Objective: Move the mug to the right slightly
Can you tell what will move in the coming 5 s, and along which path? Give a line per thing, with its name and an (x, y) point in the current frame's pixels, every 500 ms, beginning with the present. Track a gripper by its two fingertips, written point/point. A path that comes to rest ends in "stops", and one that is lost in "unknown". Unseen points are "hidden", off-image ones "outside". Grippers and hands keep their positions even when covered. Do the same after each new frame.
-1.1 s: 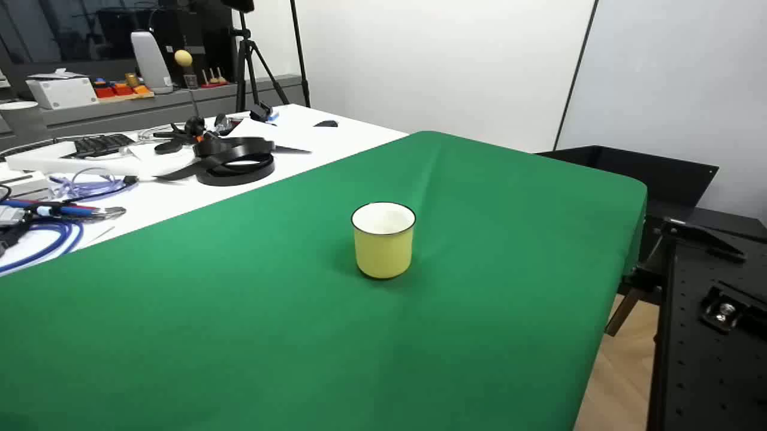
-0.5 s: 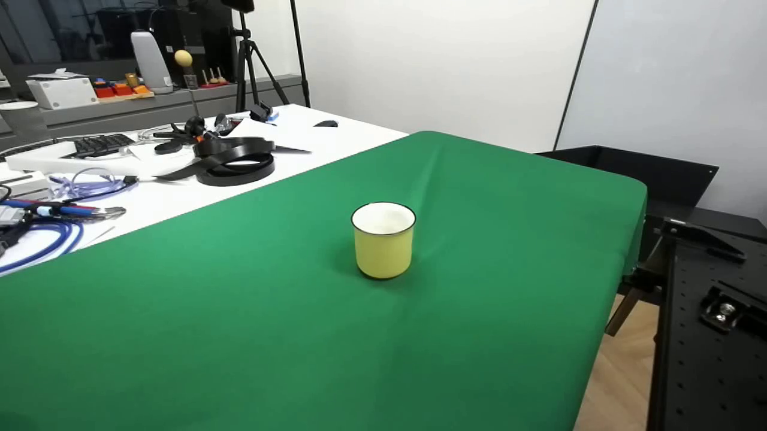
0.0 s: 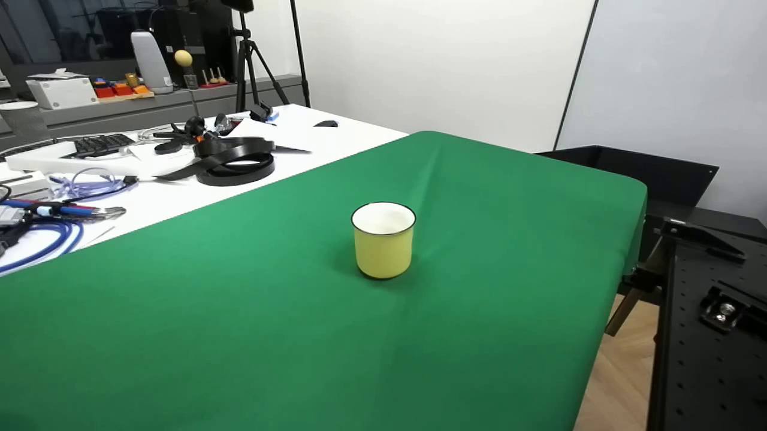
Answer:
yellow enamel mug: (383, 239) (383, 239) (383, 239) (383, 239) (383, 239) (382, 239) (379, 238) (376, 237) (395, 223) (419, 207) (424, 211)
black robot gripper: outside outside outside (389, 137)/(430, 117) (378, 182)/(417, 162) (378, 204)/(408, 187) (384, 210)/(402, 199) (390, 217)/(396, 212) (410, 206)/(414, 203) (431, 192)/(437, 189) (428, 190)/(449, 180)

